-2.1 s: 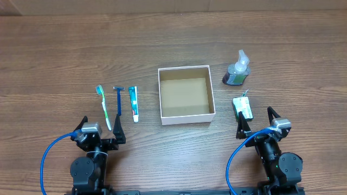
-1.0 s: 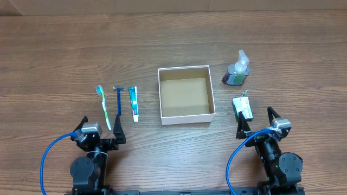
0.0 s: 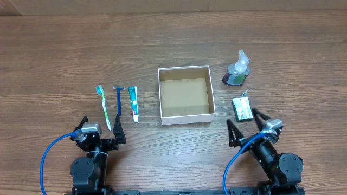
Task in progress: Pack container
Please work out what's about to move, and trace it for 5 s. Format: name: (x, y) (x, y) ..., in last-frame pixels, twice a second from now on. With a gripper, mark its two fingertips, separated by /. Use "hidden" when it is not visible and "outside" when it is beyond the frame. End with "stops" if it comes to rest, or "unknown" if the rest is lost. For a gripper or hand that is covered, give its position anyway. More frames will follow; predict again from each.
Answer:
clear pump soap bottle: (237, 71) (237, 71) (237, 71) (237, 71) (237, 71) (238, 71) (227, 72) (209, 72) (194, 73) (196, 73) (198, 75)
robot's right gripper: (227, 122)/(251, 111) (233, 122)/(256, 106) (238, 56)/(269, 55) (233, 58)/(261, 55) (231, 60)/(254, 55) (236, 61)/(246, 59) (240, 61)/(245, 60) (211, 58)/(217, 56) (189, 66)/(194, 63) (194, 62)/(199, 61) (189, 65)/(207, 59)

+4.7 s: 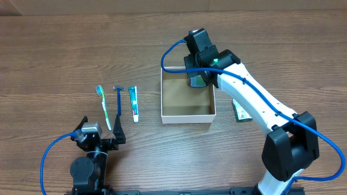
green and white soap packet: (243, 108) (243, 108) (243, 108) (243, 108) (243, 108) (243, 108) (244, 109) (248, 101) (215, 97) hidden (201, 105)
robot's right gripper: (196, 64)/(201, 62) (190, 65)/(209, 59) (254, 68)/(280, 69) (239, 103)/(259, 104) (234, 114)/(255, 113) (234, 111)/(253, 110) (237, 115)/(252, 115) (242, 104)/(256, 105) (211, 96)/(225, 94) (196, 104)/(209, 101) (194, 104)/(215, 99)

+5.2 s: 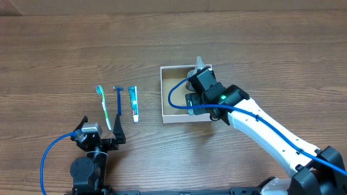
robot's left gripper: (88, 117)/(117, 116) (88, 117)/(117, 116) (88, 117)/(117, 116) (106, 116)/(130, 119) (100, 127)/(127, 127) (112, 118)/(135, 108) (124, 107)/(151, 104) (121, 105)/(148, 99) (127, 107)/(147, 104) (121, 105)/(136, 101) (126, 107)/(141, 104)
robot's right gripper: (194, 107)/(217, 101) (245, 93)/(276, 97) (271, 92)/(301, 103) stops

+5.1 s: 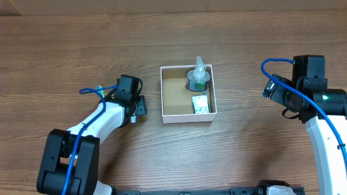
teal toothpaste tube: (133, 103) (133, 103) (134, 104) (138, 97) (157, 89) (180, 89) (176, 96) stops
robot's left gripper: (127, 108)/(142, 105) (126, 105)/(141, 103) (133, 105)/(139, 104) (132, 96)/(135, 96) (171, 91)/(173, 91) (179, 89)/(186, 88) (126, 87)/(150, 84) (100, 99)/(125, 95) (104, 98)/(126, 94) (112, 99)/(131, 96) (112, 107)/(133, 104)

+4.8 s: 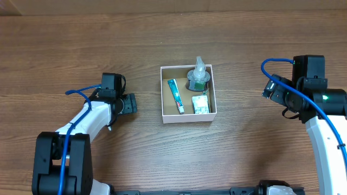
blue razor: hidden hidden hidden (122, 100) (124, 99) (163, 76) (170, 78) (174, 79) stops
robot's left gripper: (113, 107)/(133, 103) (110, 108)/(130, 105) (114, 102)/(130, 100) (122, 100)/(124, 99) (123, 104)/(124, 104) (174, 74)/(175, 74) (171, 84)/(188, 81) (109, 102)/(130, 96) (99, 101)/(121, 94) (95, 113)/(112, 104) (104, 114)/(112, 110)

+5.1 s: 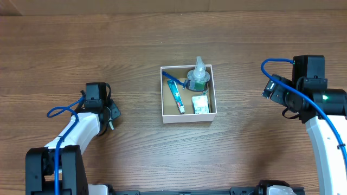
green and white toothbrush: (104, 107) (103, 107) (144, 77) (170, 81) (175, 90) (175, 94) stops
robot's left gripper: (106, 114)/(110, 111) (107, 112)/(107, 112) (146, 84)/(146, 84) (176, 86)/(177, 86) (165, 91)/(184, 88) (90, 108)/(114, 91) (87, 109)/(110, 91) stops
robot's right gripper: (271, 92)/(301, 103) (271, 92)/(301, 103) (271, 92)/(301, 103) (271, 92)/(301, 103) (271, 92)/(301, 103) (271, 92)/(301, 103) (271, 92)/(301, 103) (271, 92)/(301, 103) (275, 91)/(306, 104) (286, 94)/(319, 109) (295, 107)/(330, 118)

